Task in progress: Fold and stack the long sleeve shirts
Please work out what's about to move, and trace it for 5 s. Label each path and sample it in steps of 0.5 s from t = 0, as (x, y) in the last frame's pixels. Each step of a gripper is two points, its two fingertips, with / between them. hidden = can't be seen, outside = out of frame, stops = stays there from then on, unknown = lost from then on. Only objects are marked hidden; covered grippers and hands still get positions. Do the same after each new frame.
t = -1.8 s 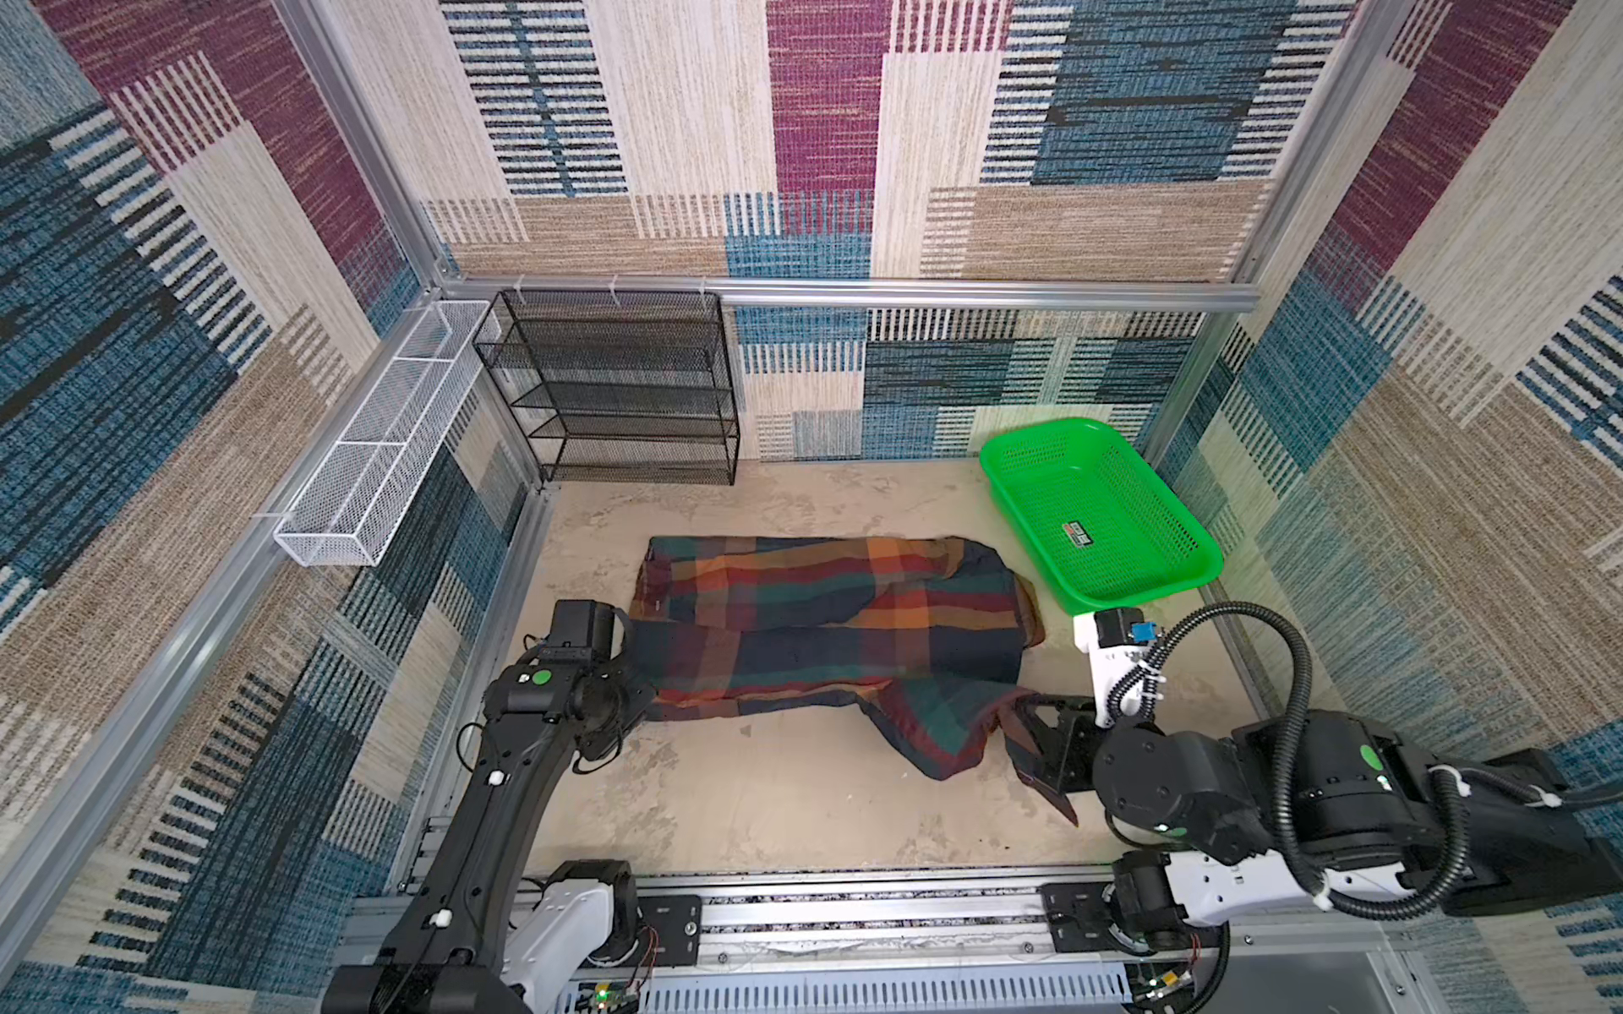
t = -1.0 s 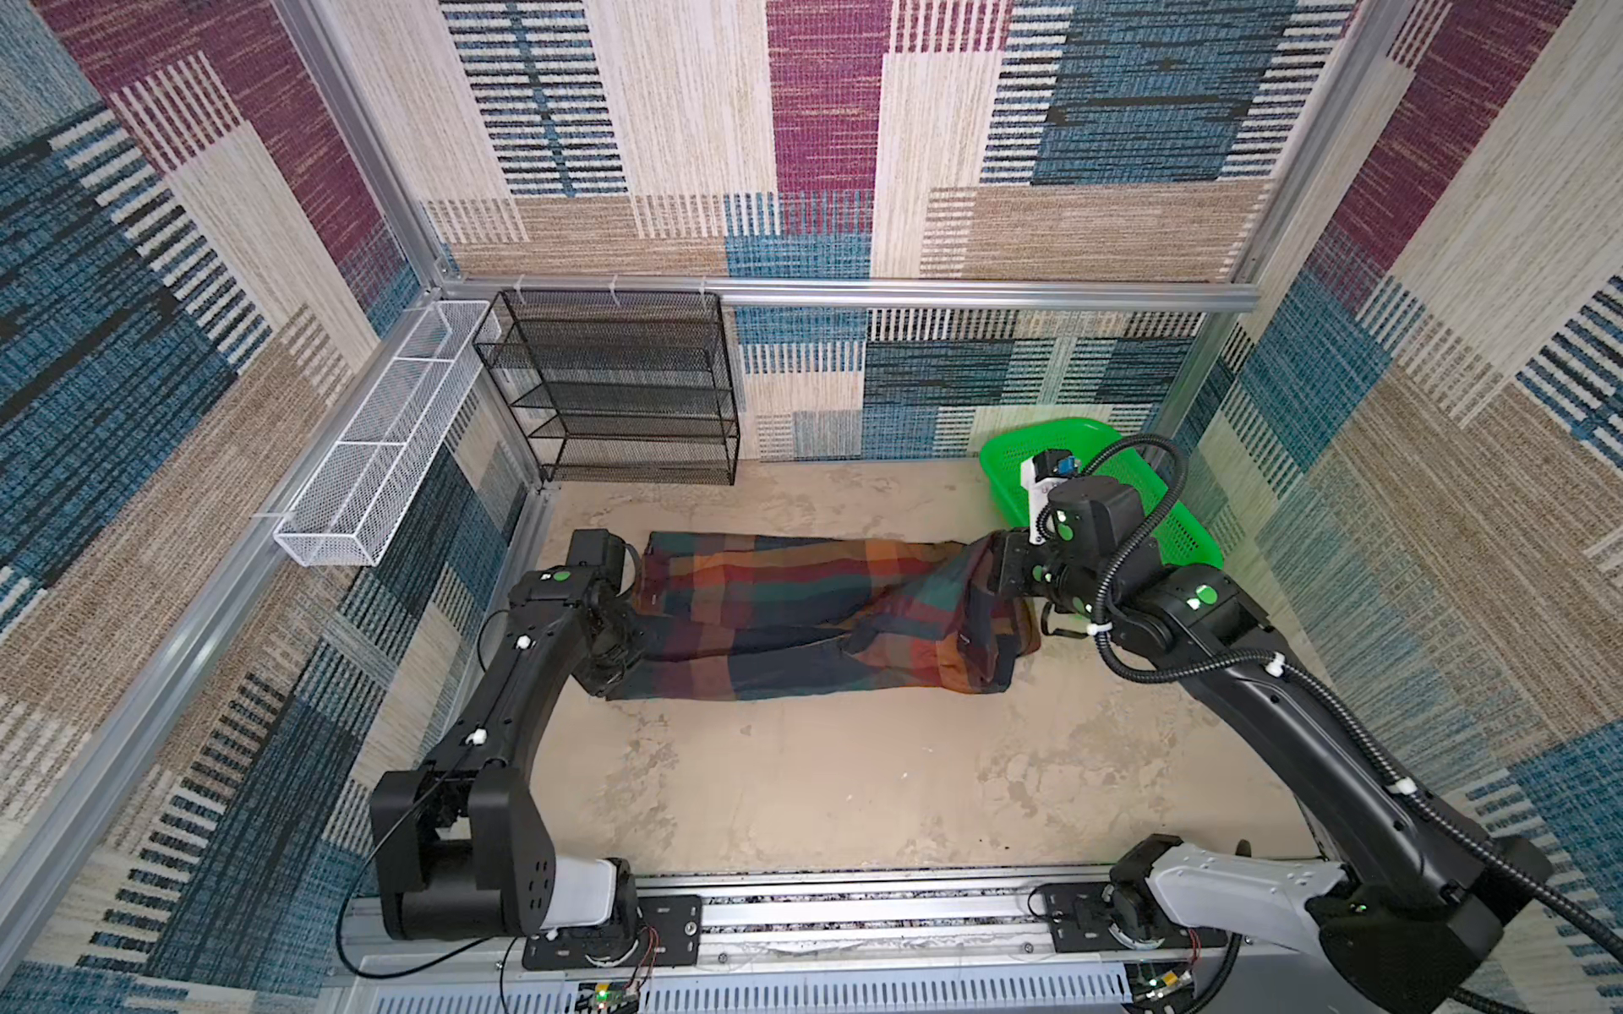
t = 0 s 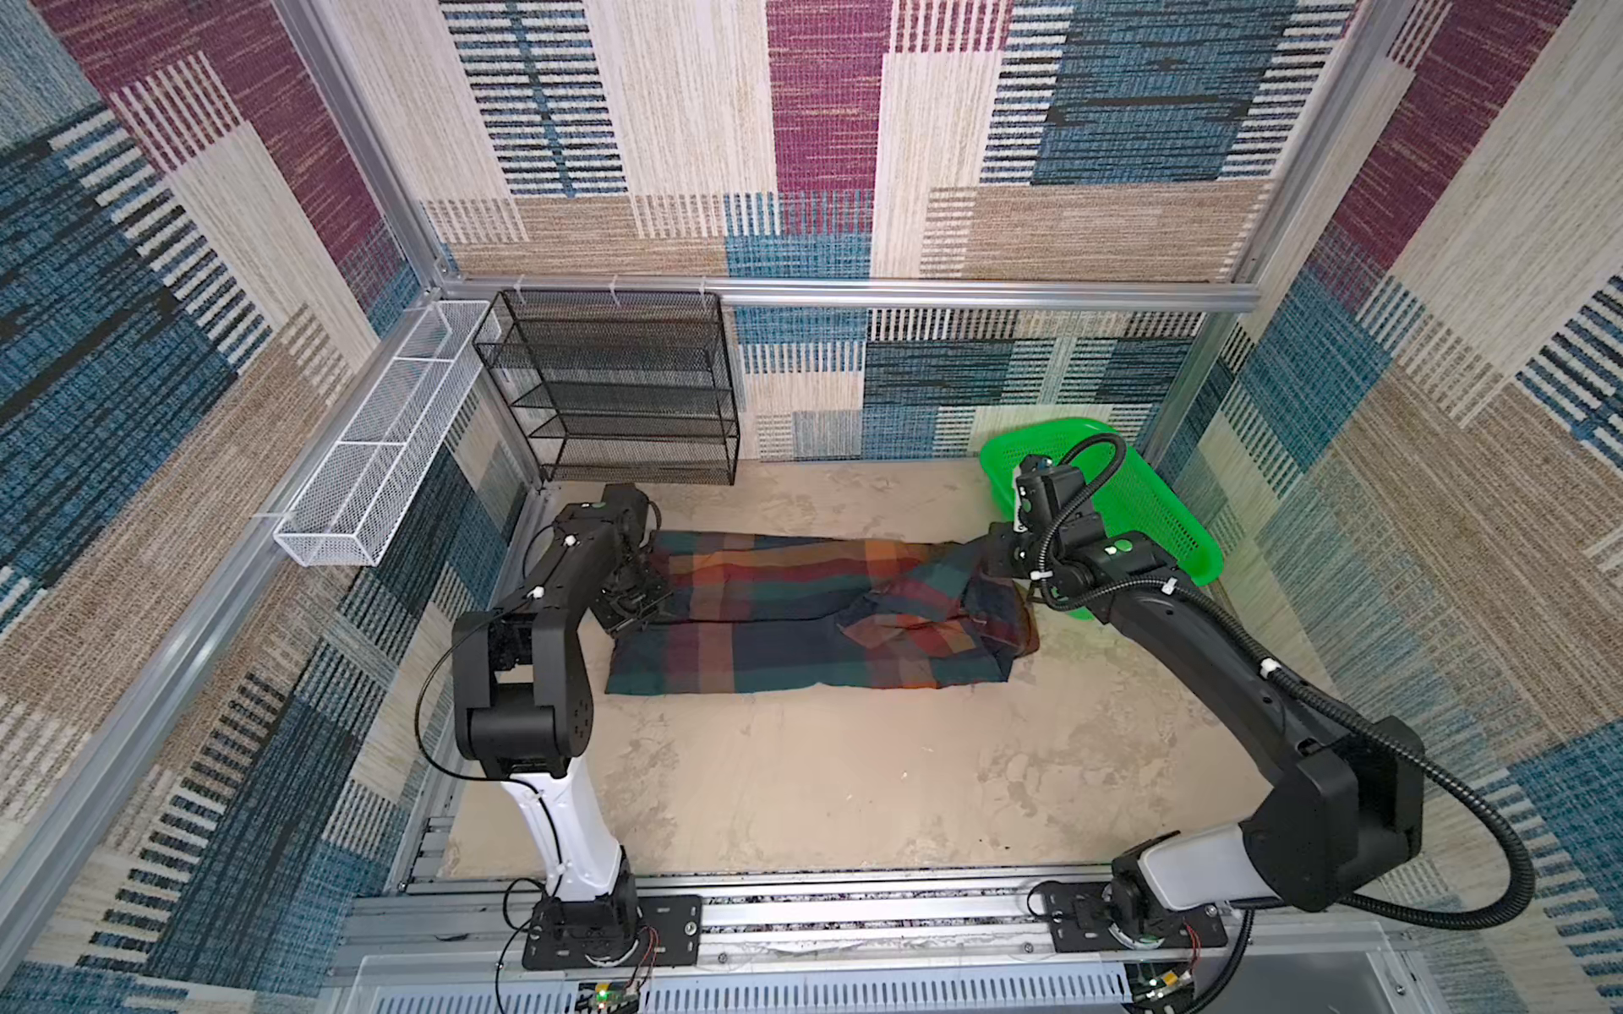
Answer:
robot's left gripper: (641, 627)/(643, 627) (640, 621)/(650, 616) (639, 621)/(659, 608) (660, 660)/(678, 648) (654, 671)/(672, 659) (652, 648)/(673, 634) (652, 666)/(671, 652) (657, 662)/(675, 647) (654, 656)/(683, 632) (631, 654)/(683, 614) (605, 669)/(665, 633)
robot's right gripper: (1001, 543)/(1002, 543) (997, 549)/(998, 549) (984, 528)/(1018, 534) (921, 653)/(949, 659) (954, 674)/(981, 685) (932, 625)/(960, 636) (953, 652)/(981, 668) (969, 649)/(999, 665) (969, 691)/(1000, 708) (938, 585)/(974, 594) (932, 597)/(960, 595)

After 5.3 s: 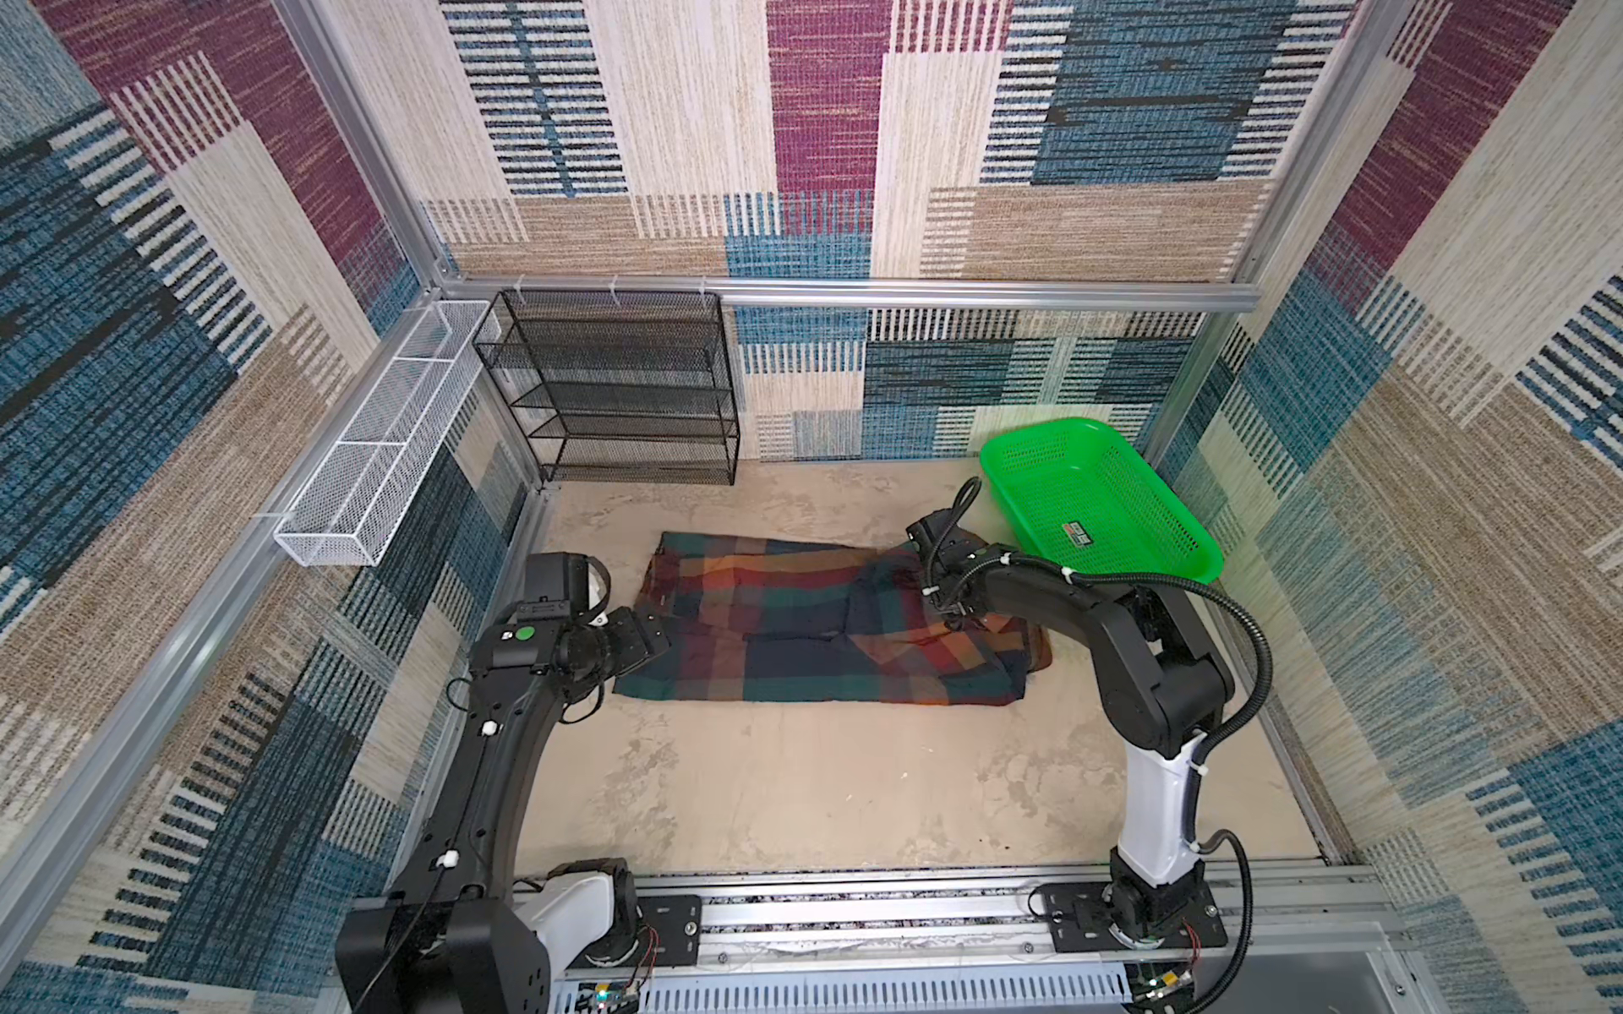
robot's left gripper: (605, 667)/(665, 632) (607, 664)/(667, 629) (611, 662)/(670, 627) (648, 657)/(701, 628) (625, 660)/(685, 640) (622, 663)/(683, 641) (629, 664)/(689, 644) (631, 661)/(690, 642) (679, 672)/(733, 657) (689, 690)/(743, 674) (685, 694)/(733, 692)
robot's right gripper: (953, 588)/(954, 587) (930, 553)/(932, 553) (835, 602)/(836, 601) (777, 610)/(778, 610) (746, 630)/(747, 630) (717, 624)/(718, 624) (705, 604)/(706, 604) (705, 628)/(706, 628) (694, 564)/(733, 573) (799, 539)/(844, 543) (875, 587)/(922, 580)

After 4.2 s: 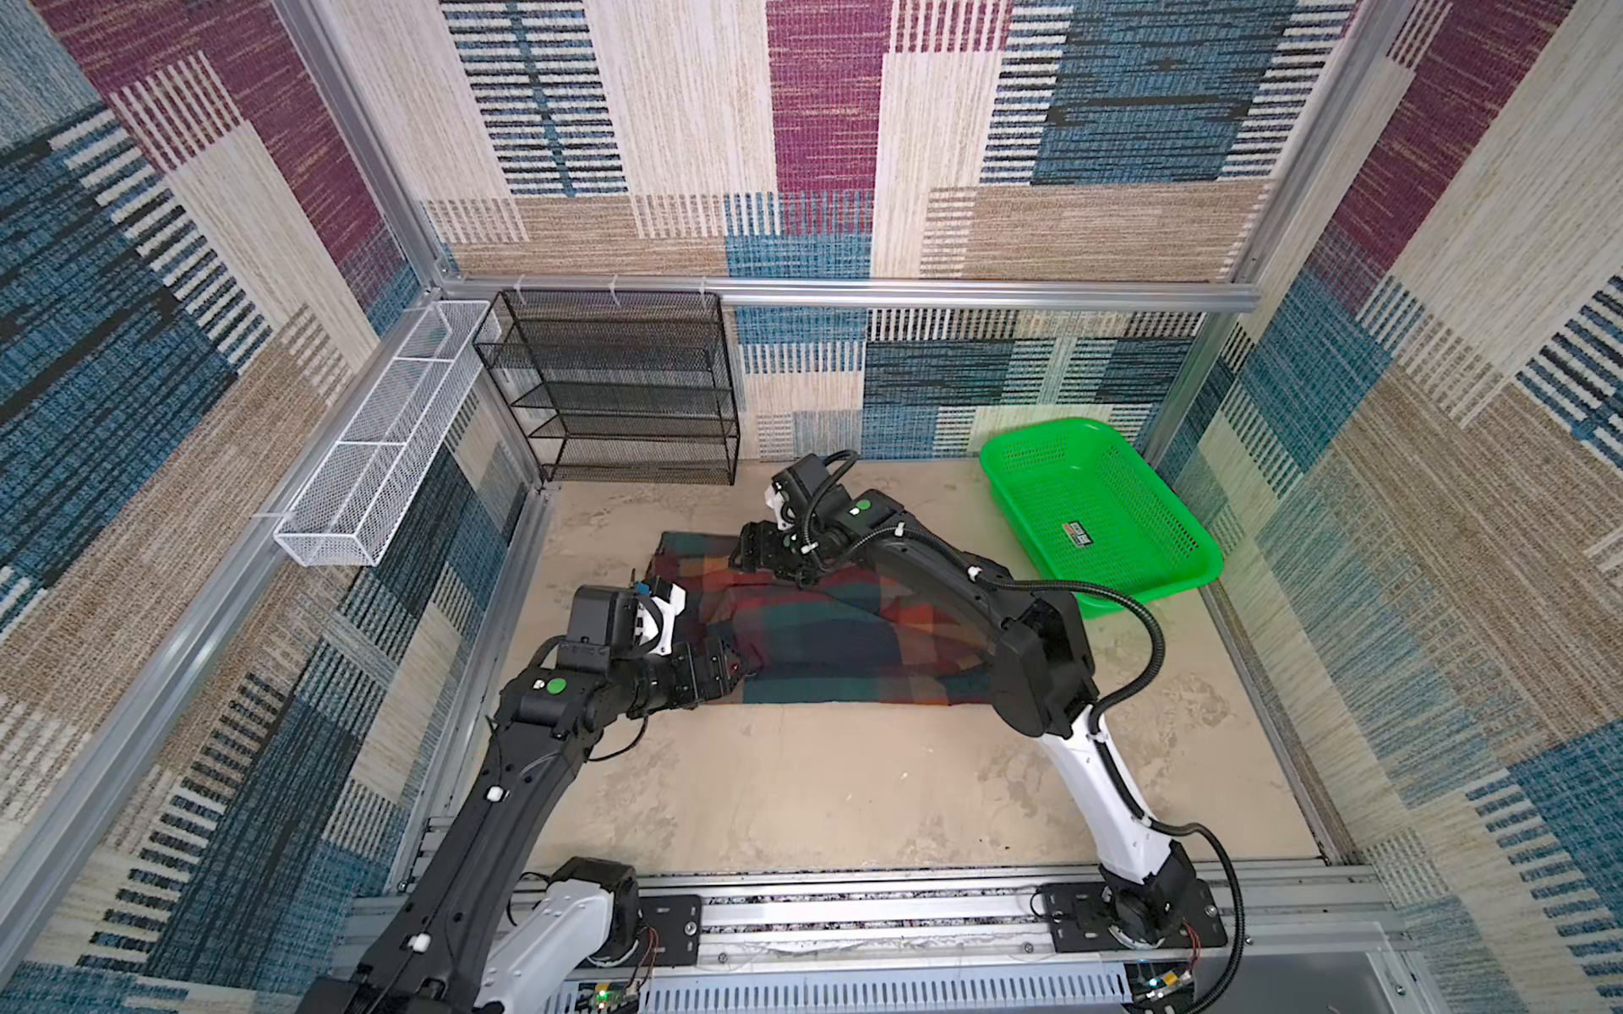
robot's left gripper: (691, 678)/(746, 663) (683, 698)/(740, 687) (683, 690)/(726, 692) (686, 687)/(699, 690) (697, 661)/(700, 661) (728, 647)/(730, 646) (678, 638)/(683, 628) (638, 623)/(652, 595) (668, 657)/(695, 635) (665, 673)/(693, 654) (678, 671)/(679, 670)
robot's right gripper: (729, 562)/(770, 571) (835, 559)/(881, 557) (894, 598)/(942, 590) (908, 618)/(956, 607) (863, 653)/(902, 643) (878, 654)/(920, 648) (878, 669)/(919, 663) (875, 650)/(916, 644) (945, 629)/(990, 633) (950, 649)/(977, 656) (975, 647)/(977, 648)

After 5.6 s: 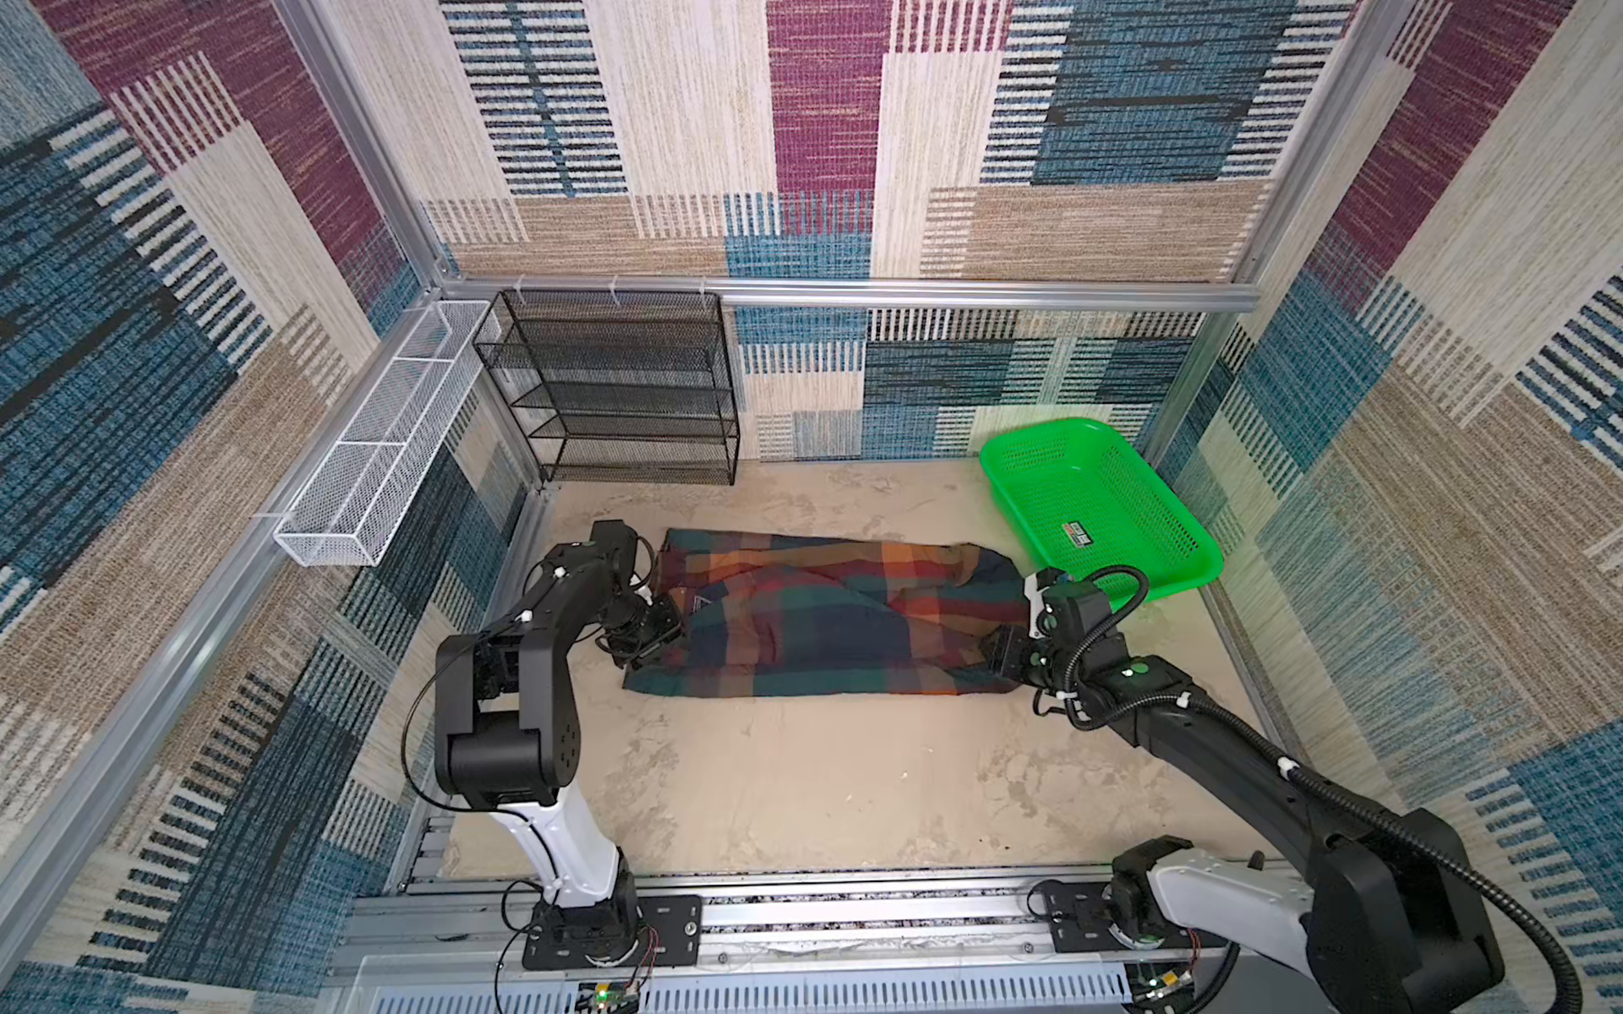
plaid long sleeve shirt: (829, 616) (829, 616) (829, 616) (829, 616) (829, 616) (829, 616) (834, 616) (825, 620) (808, 636) (813, 660) (828, 686)
robot's left gripper: (669, 664)/(691, 649) (651, 644)/(676, 633) (657, 645)/(673, 640) (664, 644)/(666, 643) (673, 630)/(674, 630) (665, 604)/(685, 596) (680, 620)/(700, 610) (675, 655)/(695, 645) (691, 732)/(710, 717) (667, 667)/(694, 650) (663, 653)/(690, 638)
robot's right gripper: (980, 644)/(1005, 651) (960, 632)/(995, 640) (959, 630)/(993, 637) (956, 633)/(990, 640) (908, 629)/(938, 631) (822, 598)/(831, 600) (830, 594)/(847, 599) (778, 594)/(796, 598) (726, 651)/(745, 644) (758, 690)/(782, 675) (795, 796)/(818, 782)

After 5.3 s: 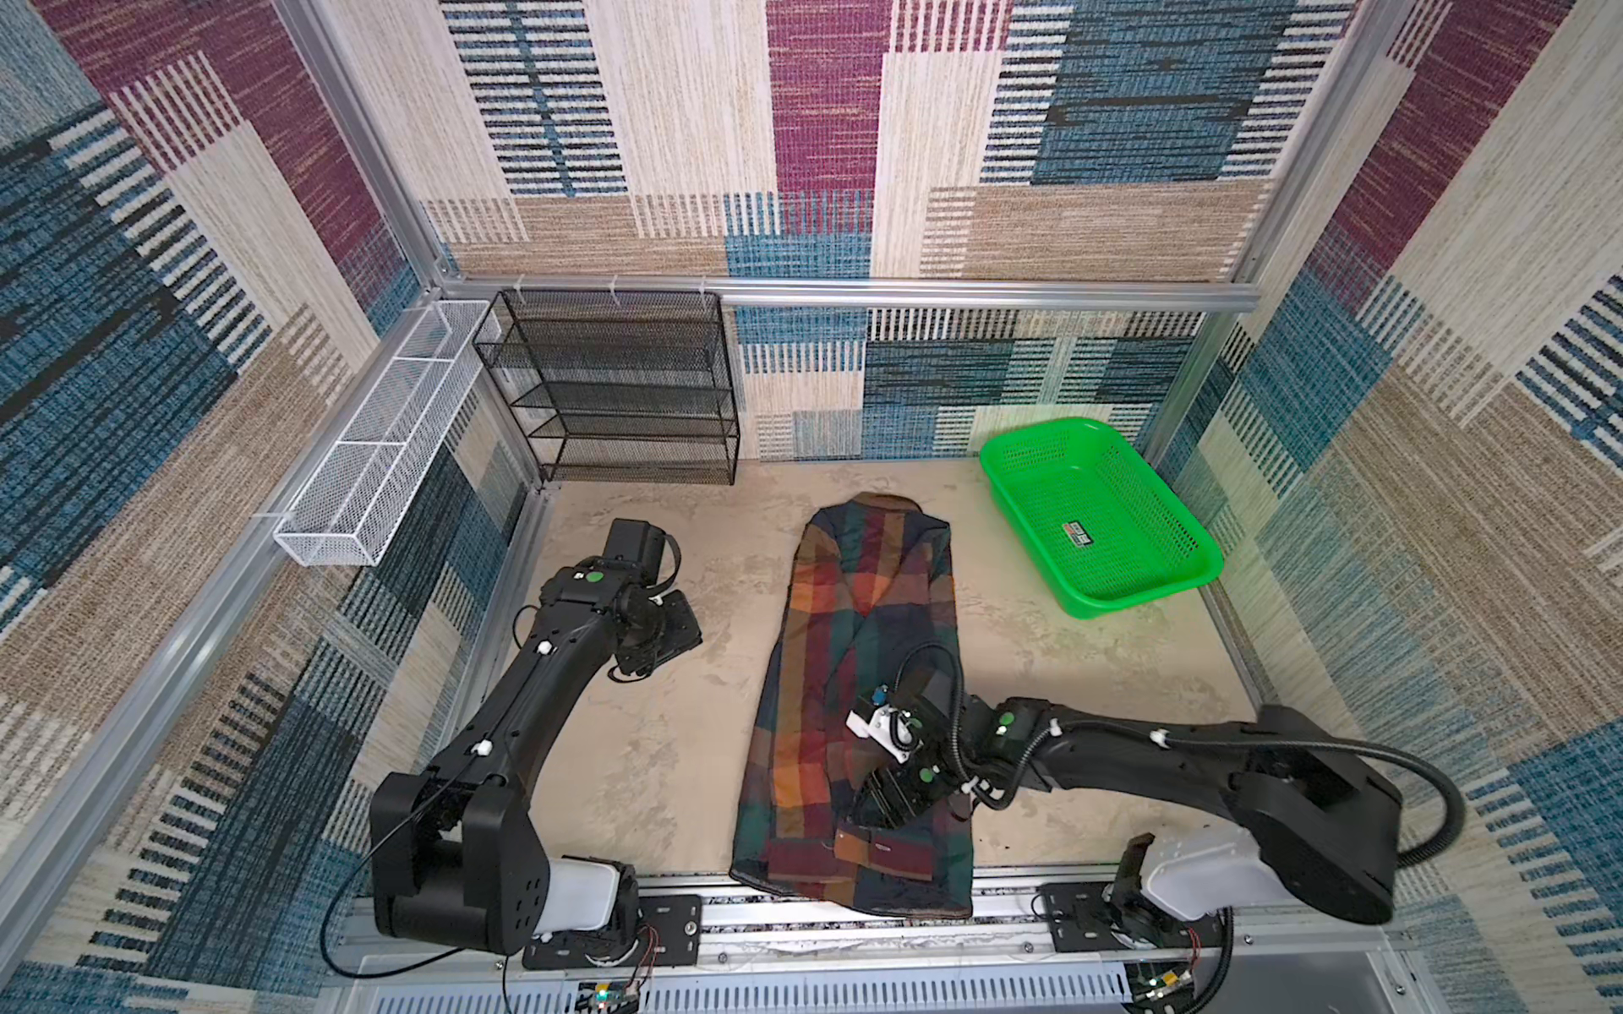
robot's left gripper: (667, 654)/(695, 638) (702, 580)/(728, 565) (747, 541)/(772, 532) (747, 549)/(772, 541) (727, 614)/(760, 600) (742, 727)/(769, 714) (774, 795)/(775, 795) (787, 810)/(788, 809) (739, 824)/(787, 812) (759, 846)/(801, 832) (783, 845)/(800, 839)
robot's right gripper: (852, 818)/(879, 800) (908, 557)/(935, 565) (911, 519)/(932, 533) (888, 505)/(911, 519) (873, 497)/(914, 507) (887, 748)/(922, 741) (867, 825)/(900, 817) (874, 817)/(911, 810) (930, 828)/(984, 831) (922, 850)/(967, 857) (915, 846)/(938, 852)

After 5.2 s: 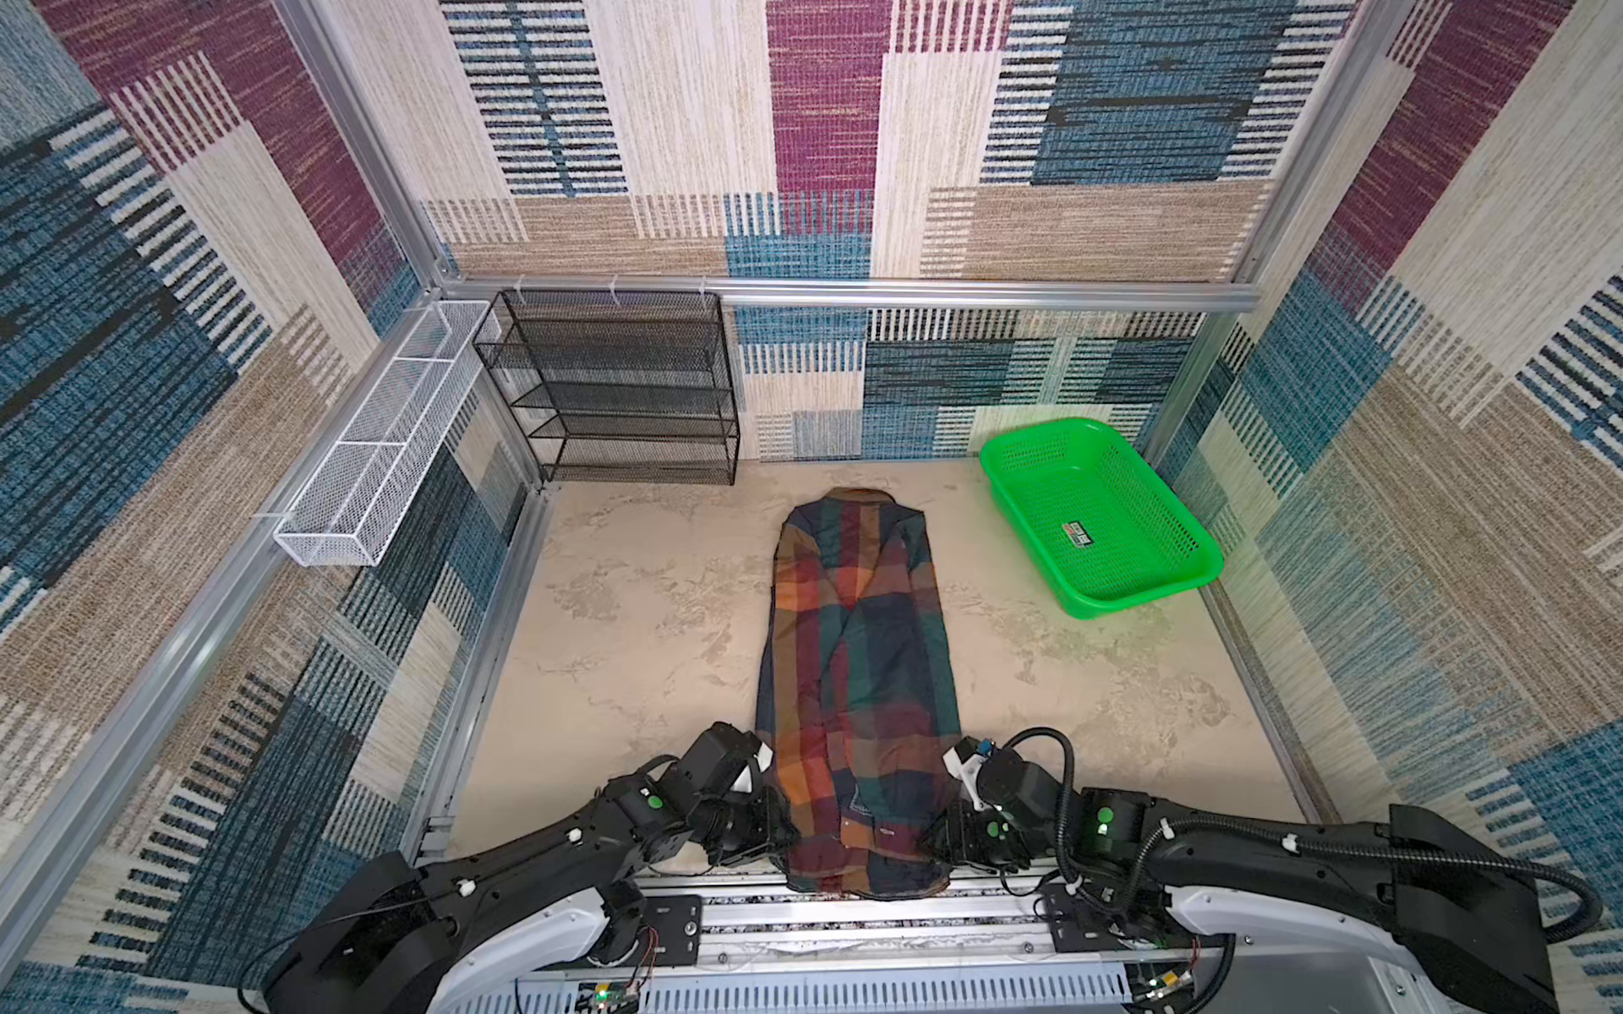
plaid long sleeve shirt: (860, 690) (860, 687) (859, 673) (854, 642) (854, 621) (853, 601) (852, 586) stops
robot's left gripper: (791, 844)/(798, 841) (792, 838)/(795, 837) (805, 792)/(807, 790) (807, 729)/(809, 727) (799, 668)/(801, 666) (798, 641)/(800, 638) (792, 640)/(794, 638) (777, 622)/(798, 601) (762, 586)/(784, 564) (738, 606)/(763, 587) (737, 626)/(762, 608)
robot's right gripper: (918, 848)/(931, 851) (928, 839)/(929, 839) (919, 795)/(920, 795) (917, 711)/(918, 712) (921, 671)/(921, 672) (922, 635)/(923, 635) (917, 628)/(918, 628) (910, 609)/(921, 615) (913, 569)/(943, 582) (845, 586)/(861, 587) (836, 588)/(841, 589)

